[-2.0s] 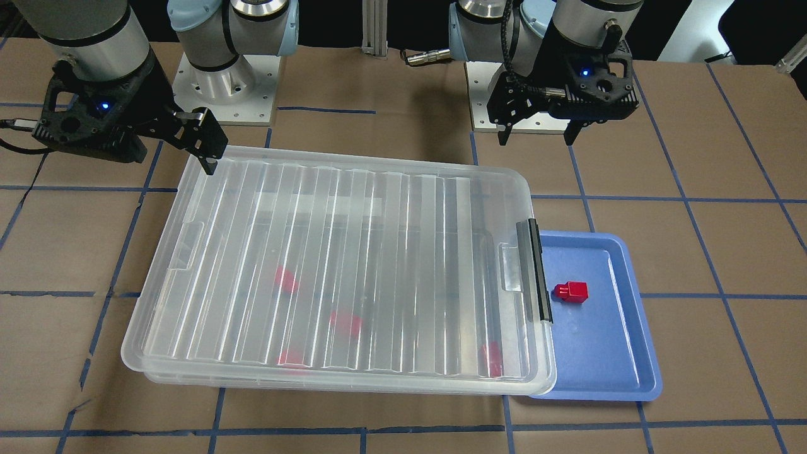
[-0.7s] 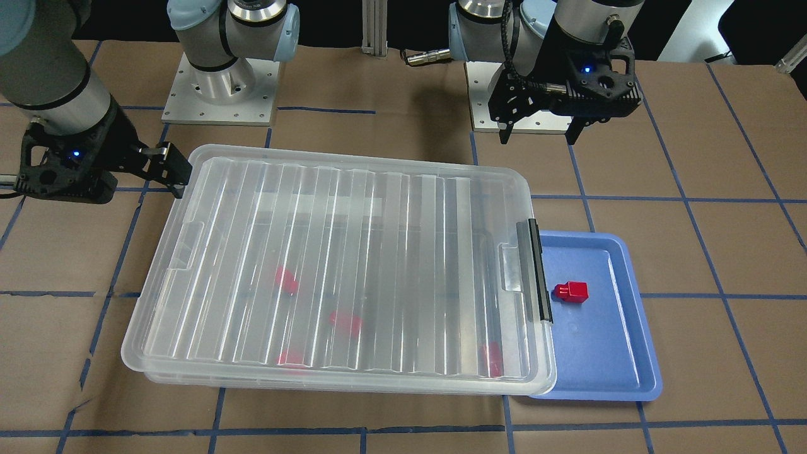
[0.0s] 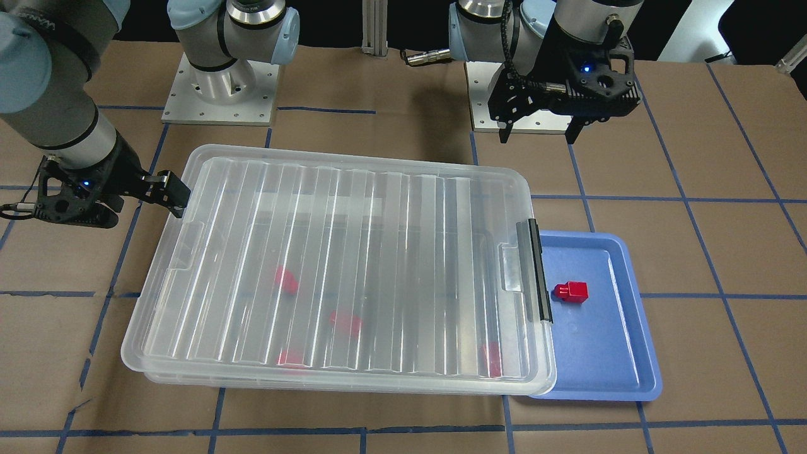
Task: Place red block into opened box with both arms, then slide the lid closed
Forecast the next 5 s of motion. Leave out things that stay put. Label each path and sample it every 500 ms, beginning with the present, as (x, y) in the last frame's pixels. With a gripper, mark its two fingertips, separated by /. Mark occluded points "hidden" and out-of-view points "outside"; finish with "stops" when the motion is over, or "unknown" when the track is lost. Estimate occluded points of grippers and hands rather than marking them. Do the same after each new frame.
clear ribbed plastic lid: (343, 264) (340, 263) (336, 263) (326, 262) (298, 261) (276, 260) (253, 259) (233, 258) (221, 258) (208, 257) (203, 257)
robot's left gripper: (565, 140)/(504, 139) (565, 140)/(504, 139) (564, 141)/(504, 139) (564, 140)/(504, 139) (564, 140)/(504, 138) (564, 140)/(504, 138) (565, 139)/(504, 138) (565, 141)/(504, 137) (586, 158)/(527, 136) (608, 178)/(563, 139) (622, 189)/(593, 143)
robot's right gripper: (179, 212)/(123, 207) (187, 213)/(134, 208) (183, 217)/(130, 212) (168, 217)/(114, 211) (141, 216)/(86, 209) (121, 214)/(66, 207) (98, 214)/(42, 206) (81, 212)/(24, 204) (68, 210)/(11, 202) (55, 208)/outside (36, 202)/outside

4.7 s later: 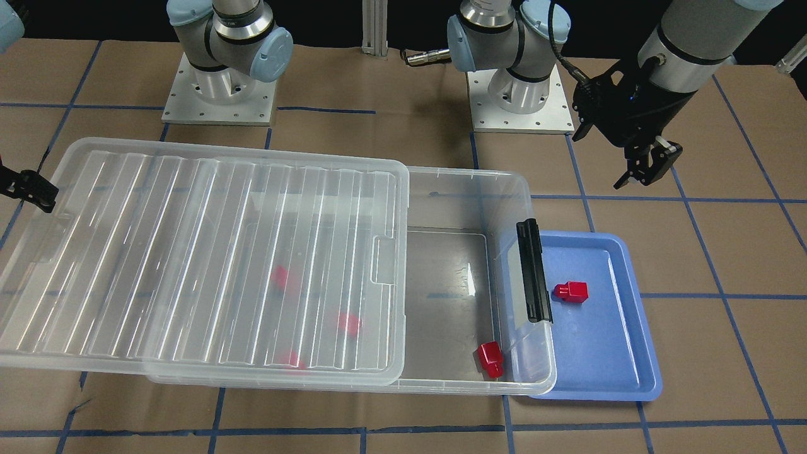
red block: (571, 293) (571, 293) (571, 293) (571, 293) (571, 293) (571, 293) (575, 294) (581, 297) (593, 273) (605, 237) (574, 229)
robot's left gripper: (615, 184)/(577, 141) (631, 192)/(604, 145) (653, 224)/(635, 175) (623, 281)/(611, 233) (594, 316)/(590, 270) (578, 323)/(575, 280) (573, 317)/(571, 282) (578, 309)/(576, 292) (599, 288)/(596, 270) (612, 246)/(607, 227) (592, 235)/(586, 216)
robot's right gripper: (48, 207)/outside (38, 194)/outside (105, 155)/(42, 133) (195, 135)/(136, 114) (212, 133)/(149, 120) (214, 139)/(151, 127) stops

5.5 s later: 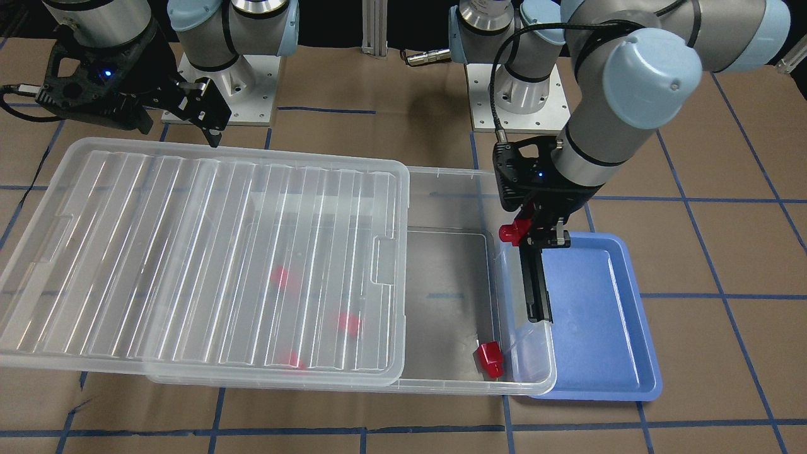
red block: (516, 232) (476, 243) (469, 261) (462, 278) (455, 296) stops
robot's left gripper: (522, 242)/(518, 223) (483, 252)/(481, 233) (470, 278)/(467, 260) (461, 296)/(459, 280) (459, 304)/(457, 287) (461, 315)/(457, 278) (470, 303)/(464, 257) (488, 259)/(478, 207) (509, 203)/(485, 152) (539, 177)/(492, 137) (569, 161)/(505, 142)
robot's right gripper: (215, 142)/(152, 129) (215, 142)/(152, 129) (215, 142)/(152, 129) (212, 142)/(149, 129) (209, 142)/(146, 129) (209, 143)/(147, 130) (204, 147)/(142, 133) (149, 156)/(86, 142) (49, 163)/outside outside (1, 202)/outside

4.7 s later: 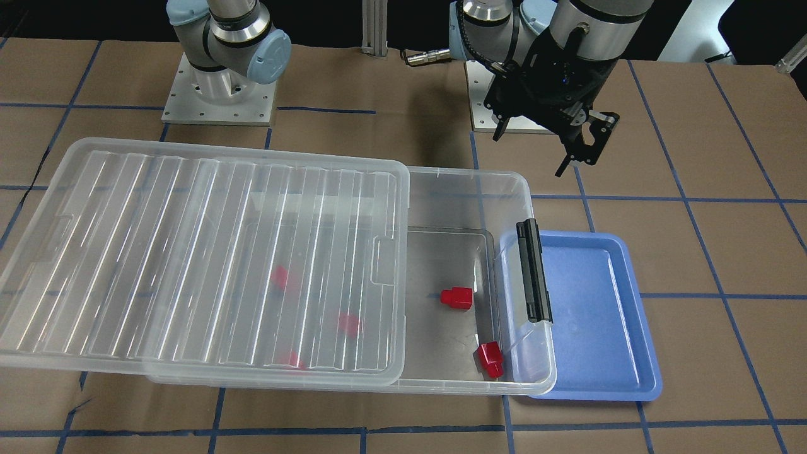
clear ribbed plastic lid: (203, 257) (203, 257) (203, 257) (210, 258) (220, 258) (236, 259) (251, 259) (268, 260) (287, 261) (302, 262) (315, 262)
robot's left gripper: (555, 171)/(499, 139) (576, 153)/(511, 142) (577, 145)/(514, 140) (579, 148)/(517, 145) stops
robot's right gripper: outside (9, 205)/outside (24, 205)/outside (39, 211)/outside (52, 211)/outside (70, 210)/(15, 203) (86, 208)/(30, 202) (103, 205)/(48, 202) (120, 206)/(65, 205) (137, 203)/(83, 203) (151, 203)/(98, 205)

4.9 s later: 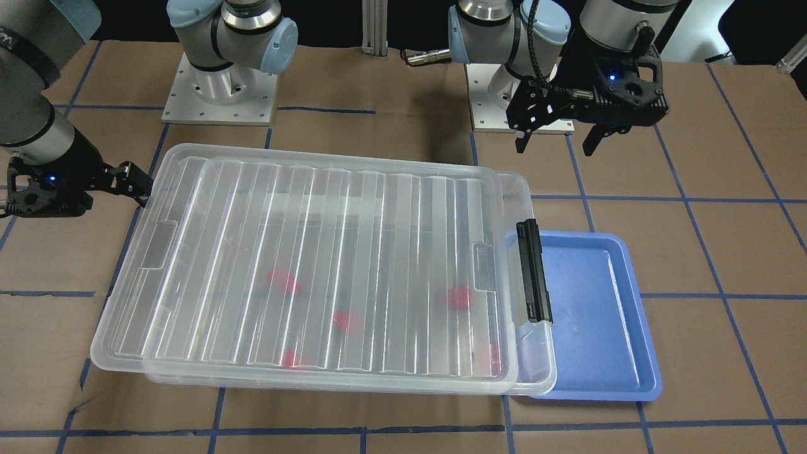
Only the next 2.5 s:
clear ribbed plastic lid: (313, 262) (323, 262) (333, 262) stops
robot's right gripper: (147, 203)/(94, 204) (162, 204)/(109, 206) (166, 204)/(113, 207) (143, 202)/(84, 203) (157, 175)/(92, 169) (226, 155)/(160, 144)

